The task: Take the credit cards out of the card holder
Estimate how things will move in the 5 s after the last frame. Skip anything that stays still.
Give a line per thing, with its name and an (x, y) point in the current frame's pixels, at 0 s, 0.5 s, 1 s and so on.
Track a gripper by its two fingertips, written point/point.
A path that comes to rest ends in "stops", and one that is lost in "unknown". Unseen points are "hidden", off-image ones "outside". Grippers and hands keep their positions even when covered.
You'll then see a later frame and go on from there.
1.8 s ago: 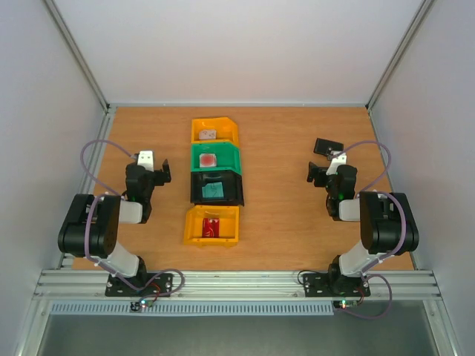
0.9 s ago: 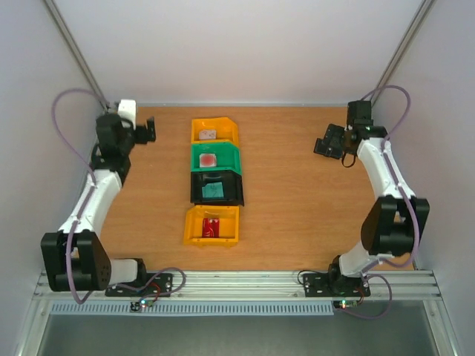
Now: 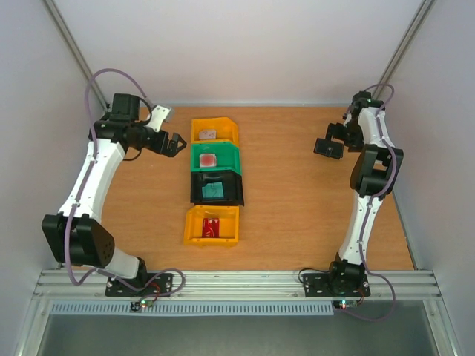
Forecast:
black card holder: (329, 148) (329, 148) (326, 147) (318, 135) (277, 126) (209, 181) (205, 169) (203, 154) (186, 169) (185, 163) (172, 153)
robot's left gripper: (163, 134)/(185, 145) (170, 136)/(191, 148) (173, 138)/(194, 150) (175, 139)/(195, 151) (185, 140)/(201, 155) (204, 157)/(205, 182) (203, 181)/(203, 182) (197, 153)/(198, 154) (175, 170)/(176, 172) (180, 168)/(181, 170) (162, 154)/(164, 155)
robot's right gripper: (325, 146)/(348, 146) (330, 148)/(347, 152) (332, 150)/(338, 152) (331, 149)/(331, 149) (282, 128)/(282, 128) (223, 178)/(223, 178) (223, 180)/(223, 180) (247, 157)/(260, 123) (218, 187)/(220, 149) (203, 195)/(202, 156) (175, 161)/(187, 137)

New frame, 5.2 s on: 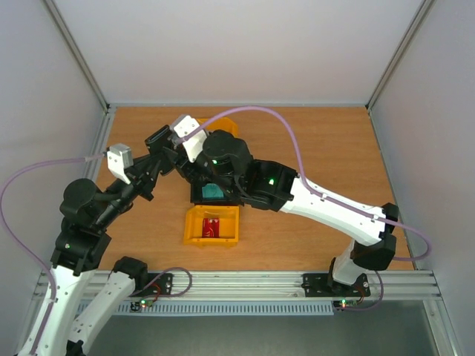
black card holder: (166, 148) (165, 147) (166, 145) (168, 147) (173, 155) (181, 164) (185, 166) (194, 176) (198, 187) (199, 188) (200, 183)
robot's left gripper: (161, 154)/(163, 155) (160, 153)/(162, 154) (160, 152)/(162, 152) (160, 152)/(162, 153) (168, 162)/(170, 163) (174, 167)/(176, 168) (176, 168)/(178, 169) (187, 180)/(187, 182) (189, 192)/(189, 195) (191, 187)/(191, 189) (193, 186)/(193, 188)
robot's right gripper: (168, 151)/(179, 131) (171, 154)/(180, 139) (172, 146)/(176, 139) (175, 142)/(175, 142) (234, 128)/(234, 128) (246, 132)/(248, 130) (209, 187)/(212, 151) (215, 185)/(215, 153) (224, 199)/(218, 165) (221, 204)/(213, 170) (207, 188)/(207, 186)

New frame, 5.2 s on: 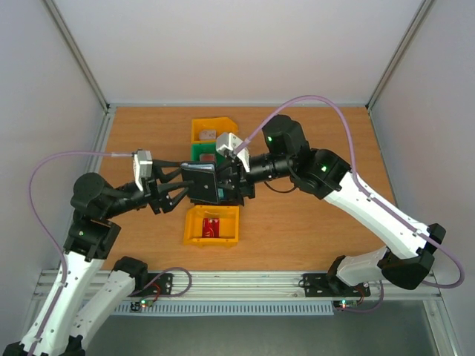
black card holder: (200, 182) (210, 162) (195, 170) (194, 179) (195, 187) (190, 188) (178, 185) (177, 185) (177, 184) (180, 184) (182, 184)
robot's left gripper: (187, 165)/(194, 183) (169, 159)/(192, 175) (176, 169)/(195, 178) (189, 179)/(189, 180) (190, 186)/(190, 186) (191, 185)/(191, 185) (177, 177)/(177, 177) (177, 179)/(177, 179) stops
robot's right gripper: (208, 183)/(208, 180) (228, 148)/(230, 145) (207, 161)/(208, 158) (209, 181)/(210, 178) (213, 192)/(214, 172) (218, 189)/(219, 174) (193, 202)/(197, 172) (181, 196)/(190, 161) (186, 195)/(192, 168) (194, 192)/(199, 167) (192, 181)/(199, 156)

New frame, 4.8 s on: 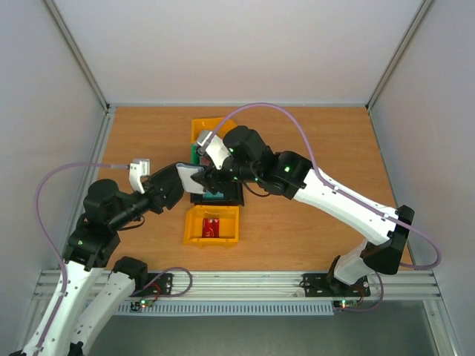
black card holder: (182, 183) (184, 185) (185, 185) (186, 184) (187, 183) (188, 183) (189, 181) (184, 175) (179, 168) (181, 170) (190, 179)
robot's left gripper: (179, 180)/(179, 180) (181, 181)/(181, 181) (182, 181)/(182, 181) (182, 181)/(182, 181) (182, 181)/(182, 181) (185, 182)/(185, 182) (180, 177)/(194, 188) (181, 175)/(196, 189) (178, 174)/(196, 188) (178, 176)/(185, 180) (192, 188)/(193, 188)
robot's right gripper: (196, 180)/(203, 157) (204, 187)/(207, 159) (205, 184)/(208, 163) (206, 180)/(209, 165) (210, 183)/(213, 168) (196, 187)/(197, 175) (196, 182)/(197, 179) (194, 163)/(196, 159) (194, 163)/(195, 160) (185, 171)/(187, 168) (206, 187)/(210, 167)

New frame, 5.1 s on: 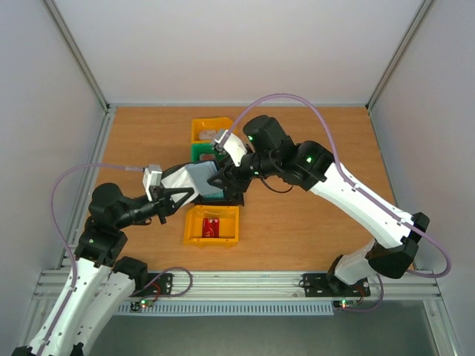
black card holder: (192, 182) (194, 184) (194, 184) (194, 184) (196, 183) (200, 180) (206, 177) (222, 168) (205, 183) (202, 188) (206, 181)
red credit card: hidden (205, 183) (205, 184) (205, 185) (207, 183) (211, 179) (214, 177) hidden hidden (217, 180) (216, 179)
robot's left gripper: (193, 190)/(193, 190) (194, 191)/(194, 191) (194, 191)/(194, 191) (194, 192)/(195, 192) (195, 192)/(195, 192) (193, 189)/(193, 189) (185, 190)/(196, 197) (180, 192)/(194, 197) (184, 190)/(196, 197) (184, 190)/(191, 194) (170, 185)/(184, 188)
robot's right gripper: (212, 185)/(216, 164) (218, 195)/(220, 167) (215, 191)/(217, 164) (216, 195)/(216, 165) (216, 195)/(217, 165) (205, 181)/(206, 175) (225, 175)/(227, 173) (238, 166)/(239, 163) (212, 177)/(214, 174) (212, 196)/(213, 193) (235, 166)/(237, 163)

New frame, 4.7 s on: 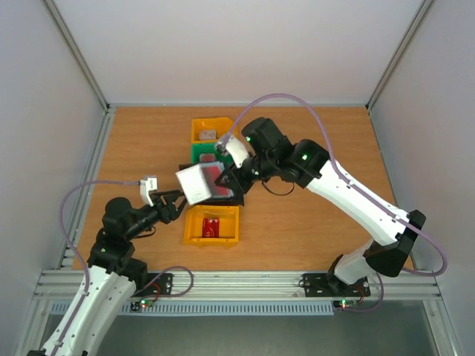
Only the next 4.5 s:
black card holder: (207, 182) (205, 179) (203, 176) (200, 173) (198, 182) (198, 184) (199, 186) (201, 187) (205, 189) (209, 189)
red credit card: (217, 180) (216, 178) (215, 175) (214, 172) (209, 181) (210, 183) (211, 185) (209, 188) (209, 192) (210, 194)
robot's left gripper: (180, 191)/(190, 194) (182, 177)/(188, 180) (213, 186)/(218, 193) (197, 181)/(202, 186) (200, 184)/(202, 189) (201, 186)/(202, 190) (201, 190)/(201, 190) (201, 193)/(201, 193) (199, 196)/(199, 196) (200, 198)/(200, 198)
robot's right gripper: (218, 183)/(219, 180) (235, 168)/(237, 166) (216, 176)/(218, 173) (213, 176)/(214, 173) (208, 185)/(209, 182) (209, 187)/(209, 184) (210, 189)/(210, 186) (212, 201)/(211, 191) (218, 197)/(217, 191) (219, 197)/(219, 194)

